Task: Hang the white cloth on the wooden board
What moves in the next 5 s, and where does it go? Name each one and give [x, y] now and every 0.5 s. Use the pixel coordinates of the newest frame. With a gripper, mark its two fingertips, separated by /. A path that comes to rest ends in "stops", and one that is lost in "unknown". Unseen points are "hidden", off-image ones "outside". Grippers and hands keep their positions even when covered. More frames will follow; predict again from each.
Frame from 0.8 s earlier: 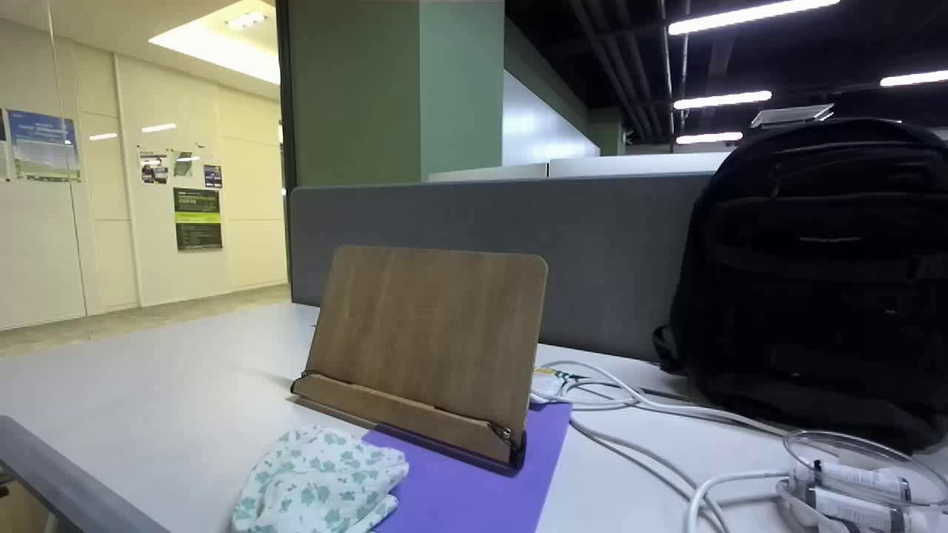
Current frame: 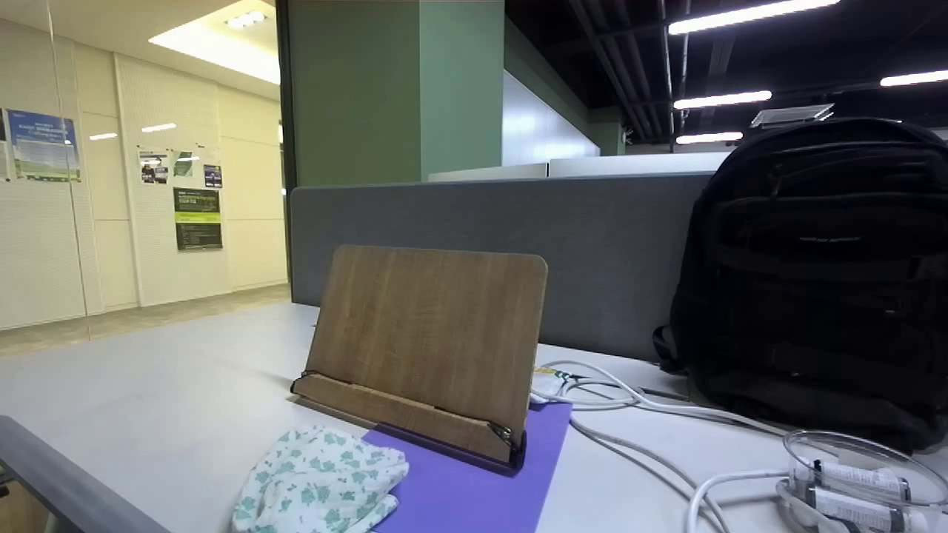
white cloth with green pattern: [317, 483] [317, 483] [317, 483] [317, 483] [317, 483] [317, 483] [317, 483] [317, 484] [315, 482] [320, 452] [342, 378]
gripper: outside [384, 67]/[281, 79] [349, 205]/[265, 214] [333, 278]/[251, 290] [341, 280]/[264, 293] [334, 348]/[259, 360] [332, 432]/[254, 438] [314, 481]/[256, 481] [291, 490]/[273, 489] [299, 423]/[297, 423] [332, 316]/[331, 317]

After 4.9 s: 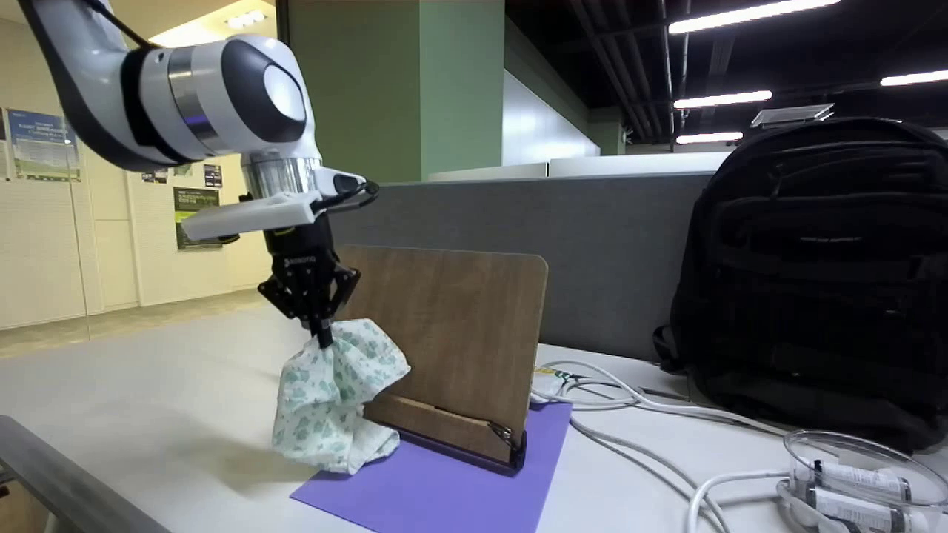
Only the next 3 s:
white cloth with green pattern: [338, 397] [354, 327] [368, 274] [389, 261] [418, 250] [415, 277] [415, 281]
gripper: [325, 346]/[323, 346] [348, 254]/[346, 255] [361, 232]/[360, 232] [398, 213]/[396, 213] [438, 197]/[437, 198] [447, 222]/[438, 224] [459, 213]/[428, 222]

